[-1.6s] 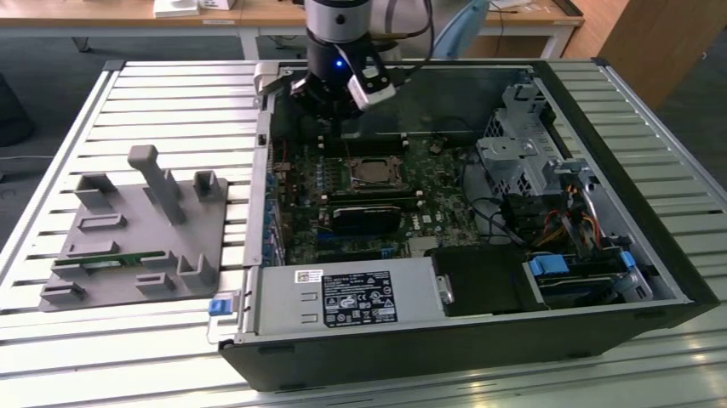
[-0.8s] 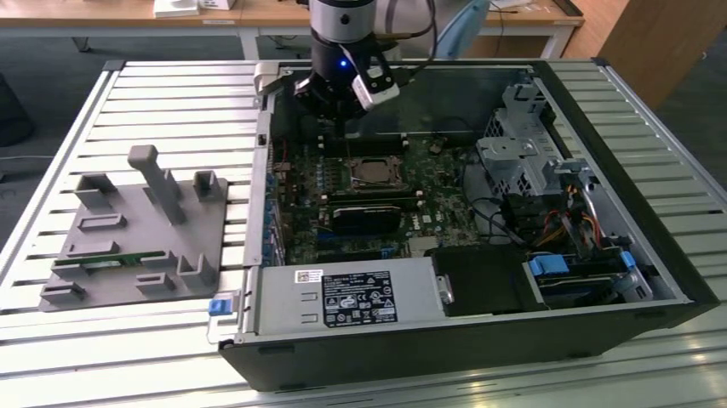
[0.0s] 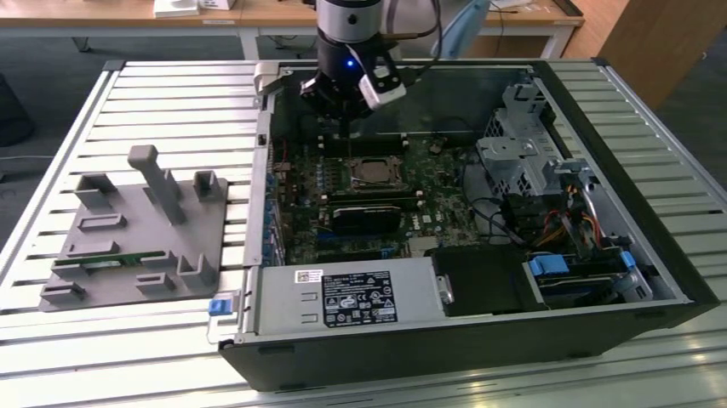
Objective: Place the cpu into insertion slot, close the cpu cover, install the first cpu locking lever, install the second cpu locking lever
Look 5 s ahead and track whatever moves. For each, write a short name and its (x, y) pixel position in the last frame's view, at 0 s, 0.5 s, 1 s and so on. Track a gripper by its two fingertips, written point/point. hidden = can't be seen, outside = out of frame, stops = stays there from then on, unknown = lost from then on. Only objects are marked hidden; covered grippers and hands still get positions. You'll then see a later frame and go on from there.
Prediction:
metal CPU locking lever: (349, 143) (354, 144) (359, 146) stops
gripper: (344, 142)/(343, 142) (348, 142)/(347, 142) (352, 142)/(351, 142) (355, 142)/(354, 142) (354, 138)/(354, 138) (355, 138)/(354, 138) (356, 139)/(356, 139) (356, 141)/(356, 141) (359, 142)/(358, 142) stops

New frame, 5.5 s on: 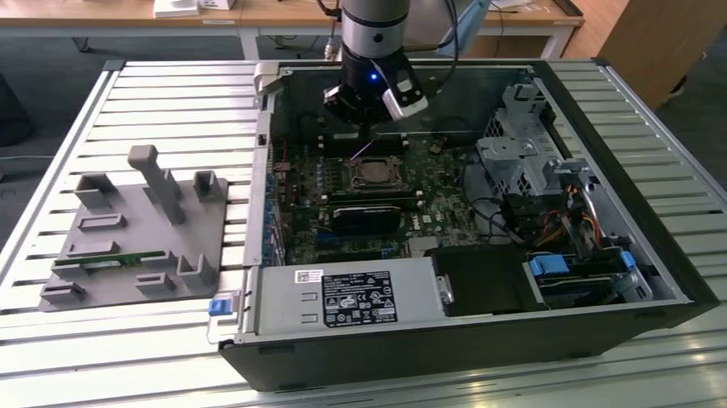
gripper: (363, 145)/(363, 145) (365, 145)/(365, 145) (367, 145)/(367, 145) (368, 146)/(368, 146) (370, 146)/(369, 146) (372, 147)/(371, 147) (374, 148)/(374, 148) (376, 149)/(376, 149) (379, 151)/(378, 151) stops

